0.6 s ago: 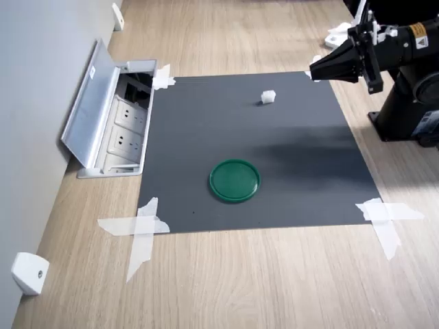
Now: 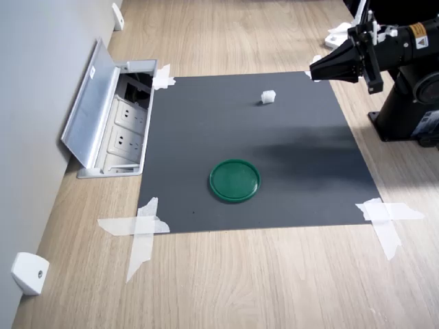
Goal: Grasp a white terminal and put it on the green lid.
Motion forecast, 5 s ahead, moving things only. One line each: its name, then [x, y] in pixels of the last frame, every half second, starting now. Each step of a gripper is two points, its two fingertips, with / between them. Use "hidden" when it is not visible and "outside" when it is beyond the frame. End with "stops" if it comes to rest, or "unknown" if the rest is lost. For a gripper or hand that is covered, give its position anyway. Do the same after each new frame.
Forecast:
black robot gripper: [311, 71]/[312, 74] [311, 71]/[312, 74] [311, 71]/[312, 74] [312, 62]/[313, 65] [313, 53]/[315, 56] [318, 64]/[320, 67] [315, 75]/[321, 81] [292, 73]/[310, 93] [286, 66]/[304, 89] [276, 76]/[293, 97] [267, 86]/[281, 106]

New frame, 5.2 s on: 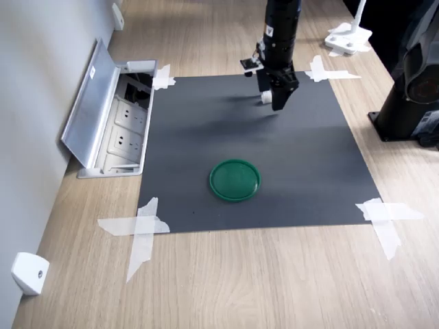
white terminal: [268, 97] [268, 97] [269, 97] [257, 114] [243, 133] [235, 146] [227, 160] [231, 171] stops
black robot gripper: [264, 91]/[277, 109] [266, 95]/[274, 107] [267, 95]/[272, 103] [254, 111]/[260, 118] [240, 130]/[251, 139] [232, 144]/[250, 156] [225, 158]/[249, 174] [234, 165]/[242, 172] [250, 111]/[253, 114] [266, 43]/[268, 45] [294, 12]/[295, 15]

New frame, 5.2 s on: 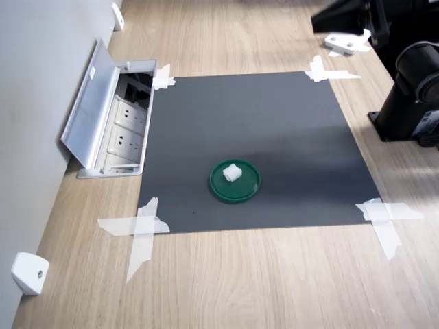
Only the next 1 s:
black robot gripper: [312, 23]/[313, 26] [313, 68]/[315, 71] [312, 75]/[313, 78]

